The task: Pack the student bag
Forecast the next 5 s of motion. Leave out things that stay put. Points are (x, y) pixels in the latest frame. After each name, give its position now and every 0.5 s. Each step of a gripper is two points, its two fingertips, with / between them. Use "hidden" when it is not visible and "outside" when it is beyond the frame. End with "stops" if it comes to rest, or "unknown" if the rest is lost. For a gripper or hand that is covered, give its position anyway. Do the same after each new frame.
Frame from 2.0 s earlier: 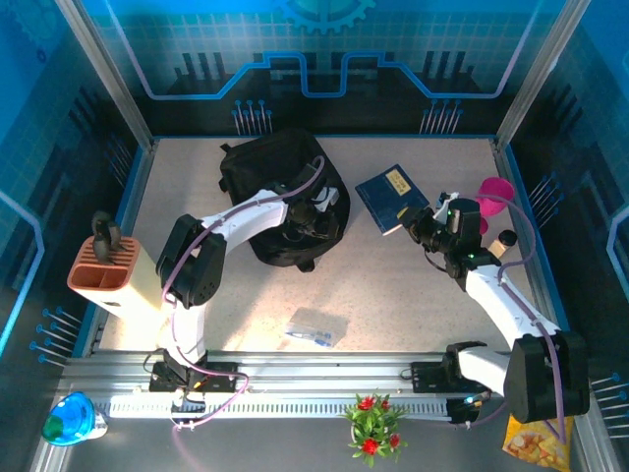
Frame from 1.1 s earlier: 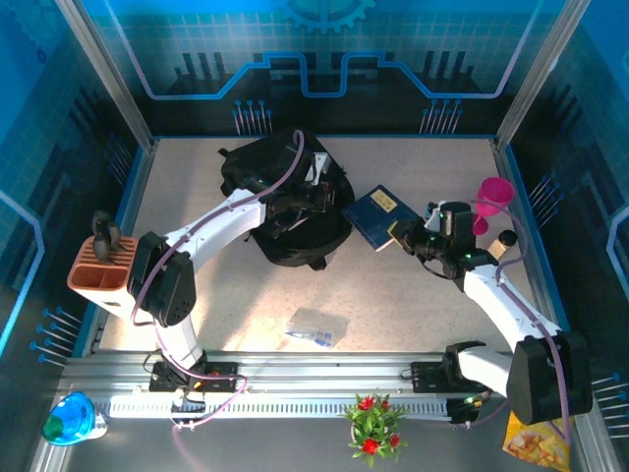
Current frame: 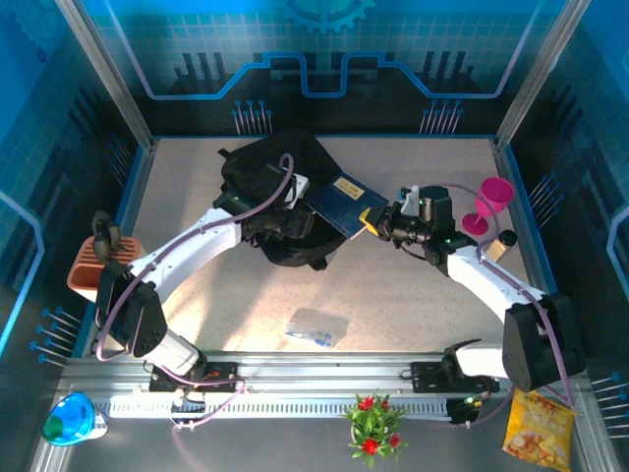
dark blue notebook: (345, 205) (345, 205) (338, 211) (329, 219) (311, 208) (297, 202) (295, 201) hidden hidden hidden hidden
robot's left gripper: (285, 213)/(306, 222) (289, 214)/(299, 218) (293, 198)/(295, 198) (302, 189)/(304, 189) (306, 189)/(307, 189) (302, 187)/(303, 188) (302, 187)/(303, 187) (312, 200)/(323, 203) (274, 211)/(298, 210) (232, 224)/(246, 212) (244, 222)/(251, 213)
robot's right gripper: (362, 217)/(363, 219) (362, 217)/(363, 219) (363, 227)/(364, 229) (343, 228)/(344, 230) (319, 213)/(320, 215) (306, 204)/(307, 206) (305, 209)/(313, 217) (352, 212)/(366, 226) (371, 216)/(391, 230) (362, 222)/(381, 236) (352, 231)/(369, 244)

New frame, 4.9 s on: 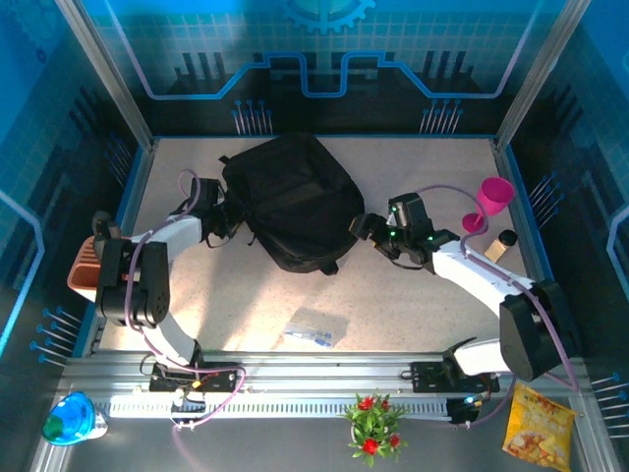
black backpack: (295, 202) (296, 201) (306, 199) (317, 198) (318, 198) (320, 198) (321, 198) (322, 198) (328, 199) stops
robot's left gripper: (242, 223)/(250, 213) (253, 215)/(253, 215) (278, 219)/(278, 219) (300, 223)/(300, 223) stops
robot's right gripper: (354, 229)/(372, 241) (347, 240)/(359, 249) (365, 206)/(374, 212) (393, 191)/(412, 200) (338, 231)/(357, 232) (312, 243)/(326, 242) (310, 248)/(323, 248) (324, 250)/(325, 250) (348, 253)/(348, 253) (367, 253)/(368, 254) (389, 251)/(389, 252)

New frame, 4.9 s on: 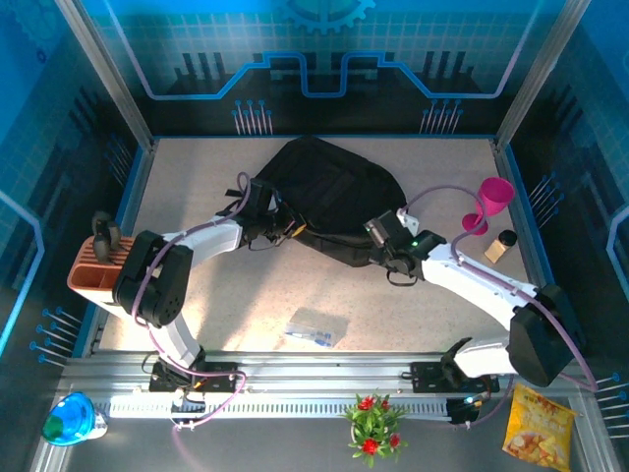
black backpack: (328, 201) (327, 198) (318, 192) (312, 190) (310, 190) (309, 190) (308, 191) (302, 192) (297, 193) stops
robot's left gripper: (303, 225)/(303, 225) (300, 219)/(301, 219) (272, 214)/(283, 204) (262, 238)/(274, 221) (288, 239)/(295, 222) (290, 235)/(291, 232) (293, 235)/(293, 235) (289, 226)/(290, 224) (239, 226)/(251, 208) (252, 255)/(264, 235) (266, 248)/(269, 243)
robot's right gripper: (386, 253)/(387, 253) (393, 248)/(394, 248) (346, 227)/(347, 227) (303, 236)/(303, 236) (299, 242)/(300, 242) (333, 249)/(333, 249) (357, 244)/(357, 244) (356, 230)/(357, 230) (294, 236)/(295, 235) (288, 242)/(288, 242) (310, 249)/(311, 249)

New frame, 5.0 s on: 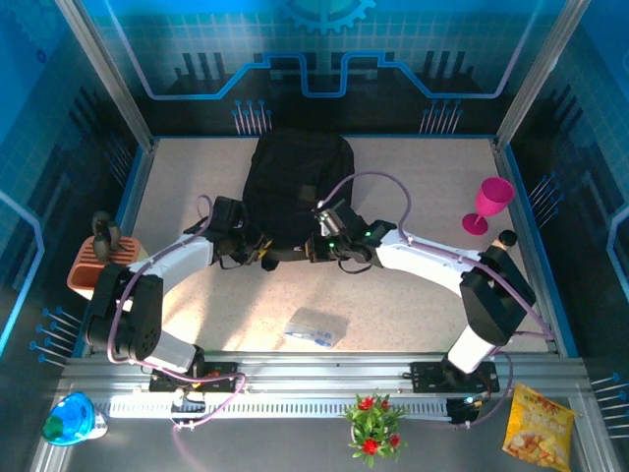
black backpack: (298, 195) (298, 196) (297, 200) (296, 206) (300, 212) stops
robot's left gripper: (266, 248)/(269, 243) (268, 250)/(269, 248) (270, 260)/(271, 258) (271, 266)/(273, 265) (256, 280)/(271, 272) (271, 223)/(292, 218) (314, 197)/(332, 202) (320, 202)/(330, 206) (321, 201)/(325, 202) (316, 201)/(316, 201) (313, 200)/(323, 201)
robot's right gripper: (311, 249)/(312, 249) (341, 242)/(341, 242) (350, 221)/(350, 221) (354, 209)/(355, 209) (360, 226)/(373, 228) (349, 212)/(374, 219) (364, 220)/(387, 230) (362, 221)/(383, 231) (357, 223)/(378, 232) stops

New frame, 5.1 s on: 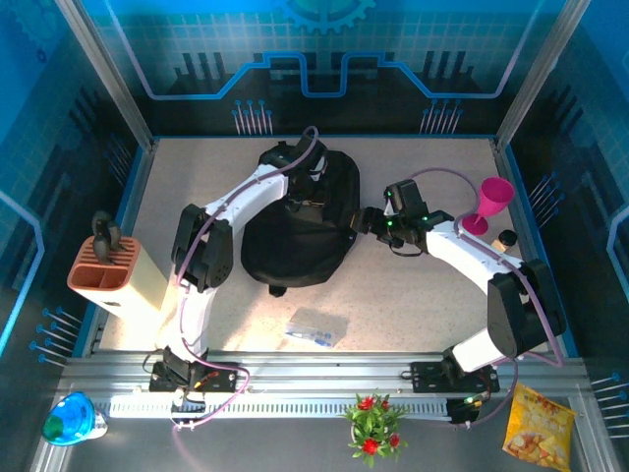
clear plastic stationery case: (311, 332) (311, 332) (311, 332) (311, 332) (311, 332) (311, 332) (311, 332) (313, 331) (362, 306) (376, 300) (379, 297)
robot's left gripper: (313, 201)/(323, 201) (320, 202)/(320, 202) (312, 196)/(312, 196) (275, 199)/(275, 199) (250, 206)/(259, 205) (226, 212)/(257, 202) (221, 221)/(254, 210) (219, 225)/(252, 214) (221, 225)/(254, 214) stops
robot's right gripper: (357, 224)/(378, 234) (356, 228)/(377, 237) (350, 227)/(364, 233) (361, 226)/(374, 230) (359, 213)/(380, 217) (344, 256)/(372, 251) (318, 327)/(343, 308) (320, 332)/(345, 313) (365, 308)/(395, 303) (374, 304)/(408, 298) (378, 300)/(411, 295)

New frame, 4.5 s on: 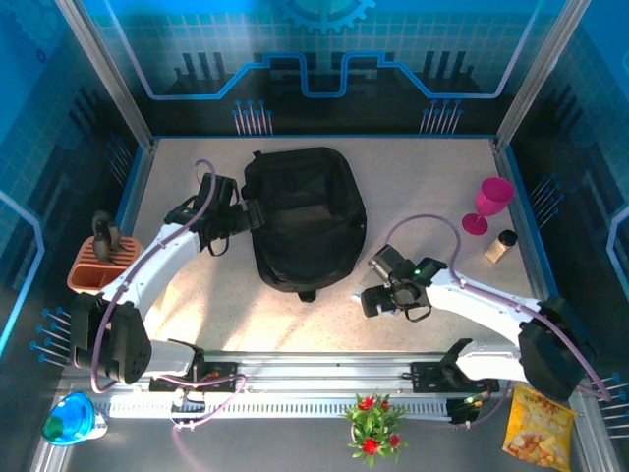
clear plastic stationery case: (376, 300) (379, 296) (381, 293) (384, 289) (387, 273) (390, 252) (369, 238) (354, 233) (339, 217) (332, 197) (334, 199)
robot's left gripper: (223, 226)/(256, 215) (224, 225)/(257, 213) (228, 227)/(261, 215) (239, 227)/(269, 216) (289, 259)/(314, 256) (332, 268)/(355, 265) (330, 230)/(349, 217) (344, 226)/(354, 217) (337, 212)/(339, 208) (329, 194)/(330, 190) (326, 192)/(327, 184)
robot's right gripper: (372, 306)/(406, 298) (381, 298)/(412, 295) (380, 302)/(406, 300) (382, 305)/(399, 303) (387, 290)/(403, 289) (390, 267)/(406, 267) (368, 250)/(381, 248) (352, 243)/(365, 240) (339, 230)/(360, 231) (331, 203)/(340, 215) (337, 202)/(339, 206)

